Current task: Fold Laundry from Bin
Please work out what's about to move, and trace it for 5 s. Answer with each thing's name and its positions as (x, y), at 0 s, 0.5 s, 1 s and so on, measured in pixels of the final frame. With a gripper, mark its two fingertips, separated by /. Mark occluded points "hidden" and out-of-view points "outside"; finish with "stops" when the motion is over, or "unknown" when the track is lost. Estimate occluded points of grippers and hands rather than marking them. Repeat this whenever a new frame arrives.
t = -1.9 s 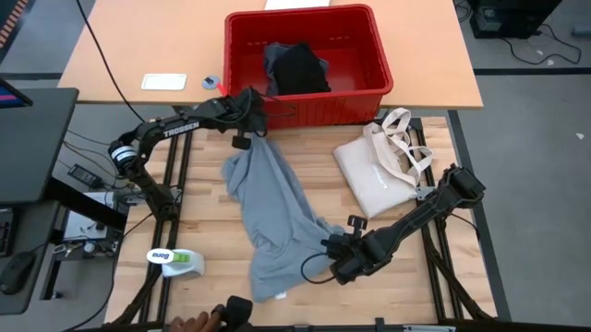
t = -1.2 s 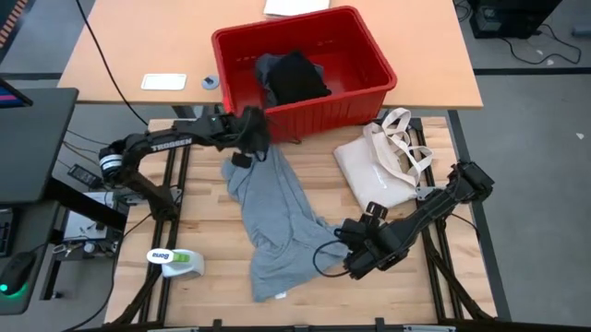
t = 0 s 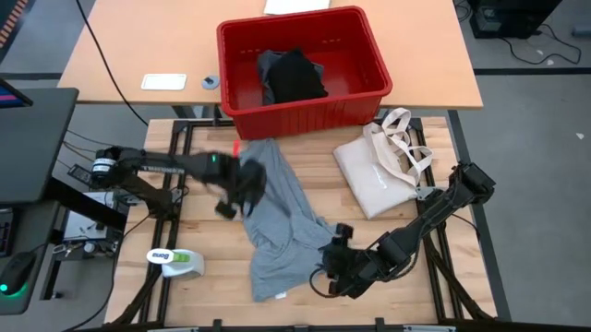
robot's left gripper: (252, 194)/(247, 201) (251, 261)/(245, 267) (260, 277)/(254, 281) (267, 272)/(267, 272) (276, 257)/(276, 257) (278, 238)/(278, 239) (276, 241)/(276, 242) (274, 242)/(274, 243) (274, 242)/(274, 242) (272, 241)/(272, 241) (278, 261)/(277, 262)
robot's right gripper: (316, 265)/(318, 251) (312, 263)/(315, 249) (311, 264)/(314, 251) (317, 278)/(317, 265) (311, 295)/(310, 284) (300, 293)/(298, 283) (299, 275)/(299, 265) (305, 270)/(305, 260) (306, 263)/(306, 263) (310, 286)/(310, 284) (324, 293)/(323, 289)

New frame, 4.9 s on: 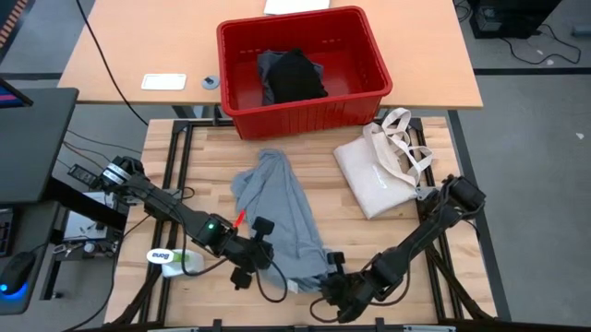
blue-gray T-shirt: (282, 227) (284, 231) (284, 233) (290, 228) (293, 226) (295, 227) (295, 227) (297, 227) (297, 226) (297, 226) (294, 219)
robot's left gripper: (272, 256)/(272, 257) (289, 267)/(286, 273) (281, 266)/(273, 279) (270, 234)/(266, 244) (276, 249)/(271, 259) (266, 253)/(261, 263) (263, 251)/(259, 263) (253, 236)/(249, 246) (239, 208)/(237, 218) (242, 203)/(241, 210) (229, 197)/(229, 198)
robot's right gripper: (322, 292)/(322, 289) (337, 301)/(336, 293) (329, 285)/(330, 276) (351, 262)/(353, 255) (347, 257)/(348, 251) (304, 293)/(303, 281) (306, 284)/(306, 273) (323, 283)/(323, 279) (334, 277)/(334, 276) (332, 277)/(332, 275) (347, 273)/(347, 272)

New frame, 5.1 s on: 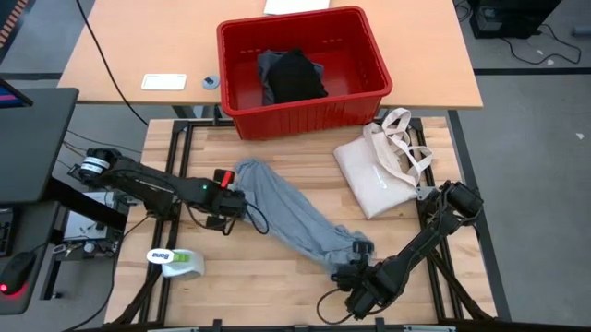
blue-gray T-shirt: (294, 217) (295, 219) (297, 231) (296, 236) stops
robot's left gripper: (228, 197)/(228, 198) (223, 227)/(223, 228) (227, 248)/(226, 249) (230, 241)/(228, 245) (235, 232)/(229, 247) (235, 233)/(232, 246) (234, 249)/(228, 260) (238, 239)/(232, 249) (243, 241)/(242, 242) (239, 250)/(238, 252) (244, 242)/(243, 246)
robot's right gripper: (350, 269)/(351, 268) (380, 245)/(380, 244) (393, 247)/(394, 246) (381, 252)/(385, 247) (368, 261)/(374, 253) (325, 259)/(329, 250) (311, 260)/(314, 250) stops

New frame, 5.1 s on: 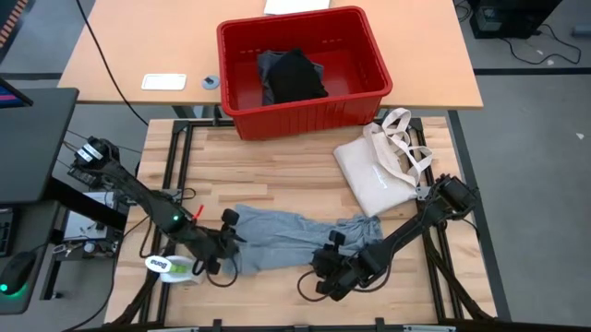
blue-gray T-shirt: (296, 241) (292, 244) (291, 244) (291, 244) (291, 244) (291, 244) (288, 237) (281, 217) (276, 207) stops
robot's left gripper: (247, 243)/(244, 250) (243, 260)/(234, 275) (245, 211)/(245, 224) (240, 204)/(240, 215) (247, 211)/(246, 222) (244, 214)/(244, 221) (233, 209)/(233, 210) (231, 175)/(232, 176) (227, 155)/(234, 169) (240, 191)/(241, 205) (256, 186)/(256, 197)
robot's right gripper: (311, 263)/(313, 253) (317, 261)/(319, 252) (320, 256)/(323, 247) (314, 259)/(318, 250) (313, 259)/(316, 249) (313, 258)/(316, 249) (316, 257)/(320, 247) (316, 241)/(321, 232) (314, 244)/(318, 236) (311, 247)/(315, 238) (306, 245)/(311, 236)

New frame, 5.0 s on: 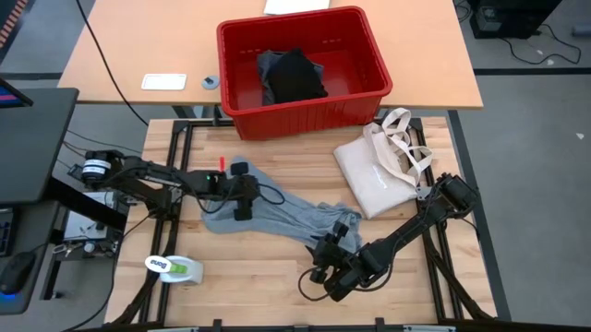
robot's left gripper: (256, 186)/(256, 197) (252, 185)/(252, 194) (254, 190)/(254, 197) (255, 188)/(255, 192) (256, 189)/(256, 189) (283, 179)/(283, 179) (278, 199)/(278, 202) (253, 186)/(252, 197) (235, 176)/(234, 185) (227, 176)/(227, 185) (229, 176)/(229, 184)
robot's right gripper: (306, 245)/(311, 236) (306, 245)/(310, 236) (306, 245)/(310, 236) (306, 245)/(310, 236) (306, 245)/(310, 236) (306, 245)/(310, 236) (306, 246)/(310, 237) (302, 228)/(306, 220) (282, 207)/(284, 199) (280, 192)/(282, 183) (278, 190)/(279, 181)

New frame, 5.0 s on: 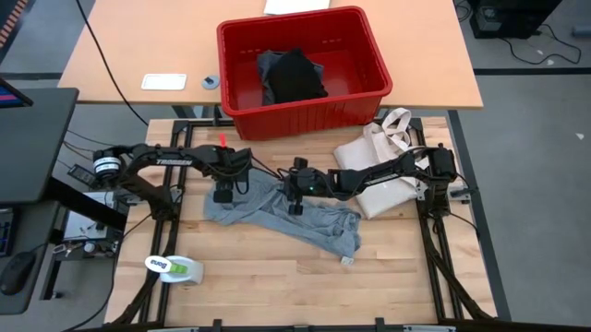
blue-gray T-shirt: (282, 209) (282, 209) (280, 208) (278, 205) (278, 205) (278, 205) (278, 205) (278, 205) (273, 201) (268, 197) (268, 197)
robot's left gripper: (229, 176)/(229, 184) (227, 179)/(227, 180) (238, 156)/(238, 156) (234, 140)/(234, 141) (242, 144)/(241, 150) (258, 166)/(257, 178) (272, 221)/(268, 230) (285, 228)/(283, 239) (257, 205)/(257, 214) (255, 208)/(252, 217) (231, 200)/(230, 209)
robot's right gripper: (278, 190)/(279, 181) (278, 190)/(279, 181) (281, 189)/(282, 180) (281, 188)/(282, 179) (281, 188)/(282, 179) (302, 181)/(305, 173) (323, 242)/(324, 233) (349, 257)/(352, 248) (354, 251)/(357, 243) (340, 265)/(342, 256) (322, 236)/(325, 228)

